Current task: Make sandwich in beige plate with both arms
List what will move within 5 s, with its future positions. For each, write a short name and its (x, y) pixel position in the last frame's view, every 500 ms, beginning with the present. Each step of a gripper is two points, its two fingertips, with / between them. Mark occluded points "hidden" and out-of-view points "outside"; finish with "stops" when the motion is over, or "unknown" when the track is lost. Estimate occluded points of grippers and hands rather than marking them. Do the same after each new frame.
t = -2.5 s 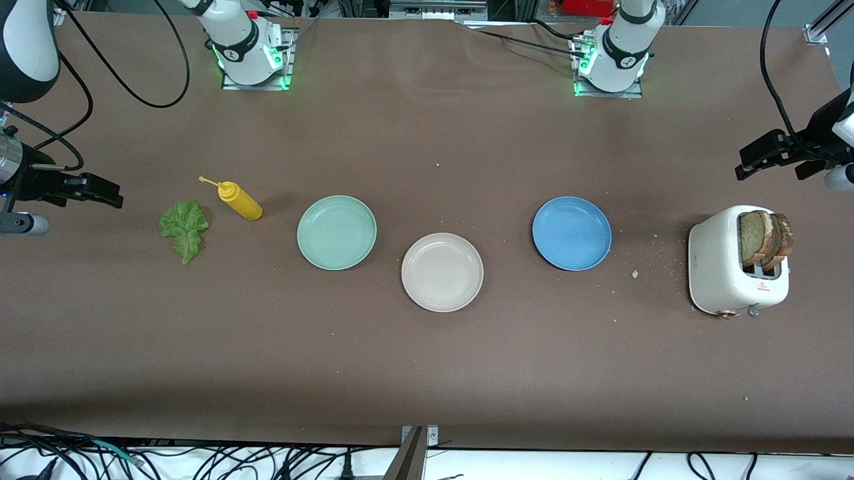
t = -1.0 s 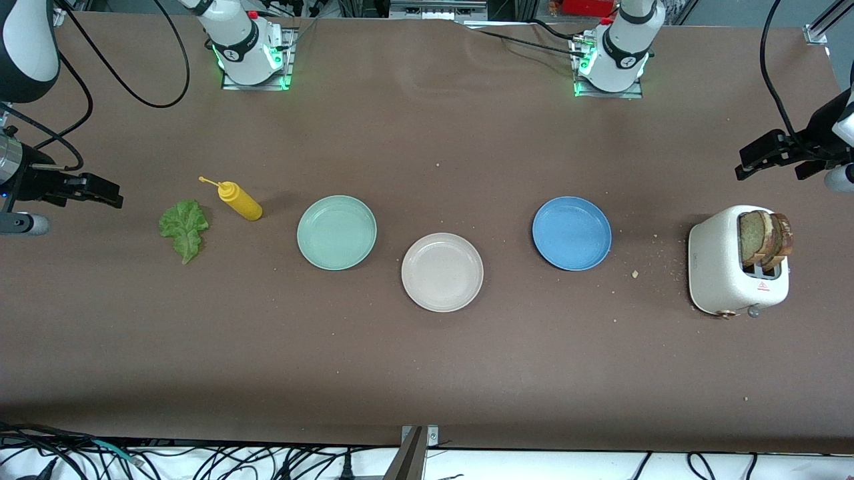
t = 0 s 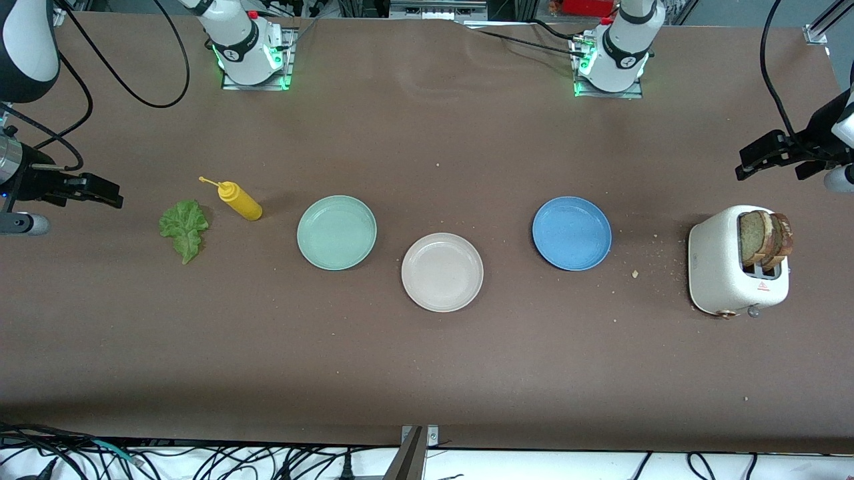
slice of bread: (753, 239) (753, 239) (753, 239) (753, 239) (753, 239) (753, 235) (754, 223) (755, 210) (719, 204) (589, 213) (515, 227)
robot's left gripper: (740, 174)/(797, 174) (740, 193)/(794, 192) (747, 216)/(797, 218) (738, 231)/(784, 235) (736, 234)/(780, 241) (736, 236)/(764, 241) (755, 235)/(761, 237) (794, 207)/(799, 209) (741, 201)/(745, 203) (593, 206)/(595, 207) (494, 244)/(497, 245)

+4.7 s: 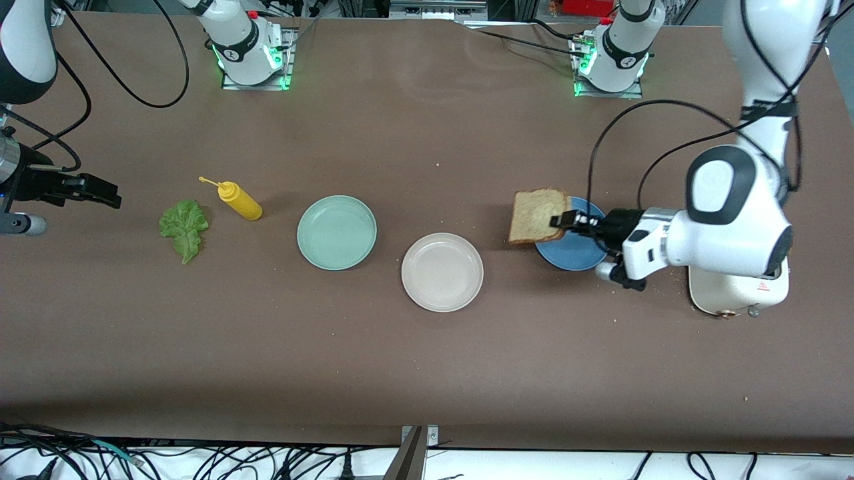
slice of bread: (539, 216) (499, 235) (459, 253) (441, 268) (448, 273) stops
robot's left gripper: (553, 219)/(556, 220) (471, 257)/(473, 257) (447, 266)/(449, 267) (447, 265)/(457, 270) (490, 283)/(512, 295) (579, 289)/(606, 302) (631, 266)/(668, 277) (689, 236)/(733, 244) (703, 232)/(748, 236) (712, 230)/(757, 233) (714, 229)/(760, 232)
robot's right gripper: (66, 201)/(117, 203) (66, 201)/(117, 203) (66, 201)/(116, 203) (68, 203)/(118, 205) (88, 222)/(133, 226) (124, 225)/(164, 230) (156, 224)/(186, 211) (180, 222)/(195, 192) (197, 222)/(206, 189) (214, 218)/(220, 185) (233, 212)/(236, 179)

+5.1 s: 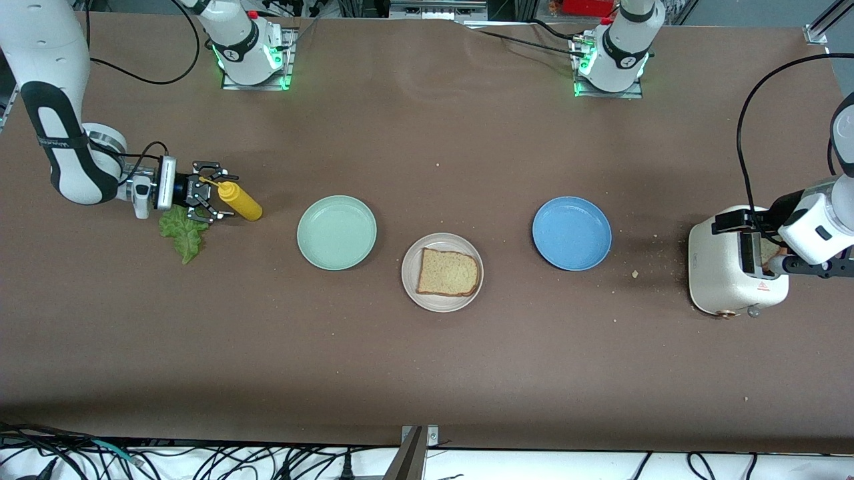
yellow mustard bottle: (239, 200) (239, 200) (239, 201) (243, 214) (262, 236) (304, 241) (340, 245) (363, 245) (383, 246) (384, 244) (361, 251)
robot's right gripper: (235, 212)/(238, 179) (239, 215)/(243, 183) (246, 212)/(249, 193) (247, 224)/(249, 213) (261, 241)/(262, 236) (288, 246)/(290, 241) (321, 239)/(324, 234) (347, 241)/(349, 237) (367, 243)/(368, 239) (367, 242)/(368, 239) (349, 247)/(350, 244)

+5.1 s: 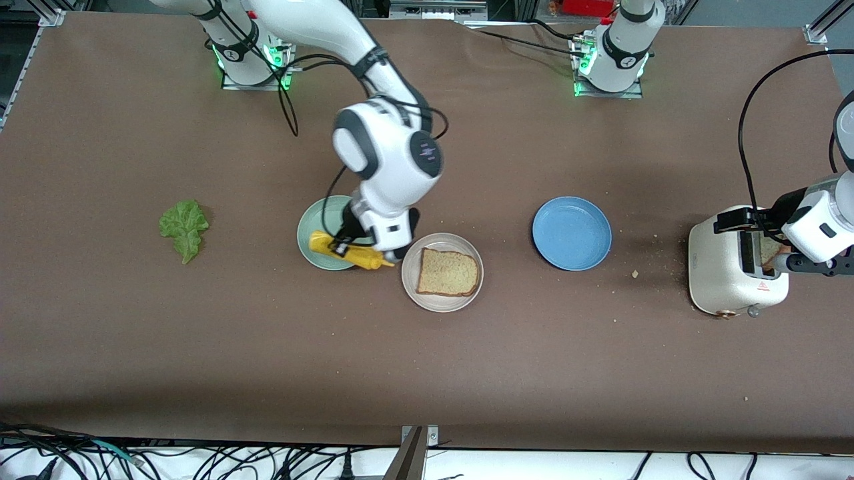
yellow mustard bottle: (348, 252) (284, 267) (239, 248) (233, 227) (232, 211) (235, 205) stops
robot's right gripper: (332, 248)/(334, 244) (257, 255)/(260, 250) (231, 245)/(233, 240) (234, 227)/(234, 222) (240, 213)/(240, 208) (245, 208)/(245, 204) (245, 210)/(246, 203) (236, 222)/(241, 192) (223, 220)/(229, 189) (191, 220)/(200, 189) (152, 227)/(167, 198)

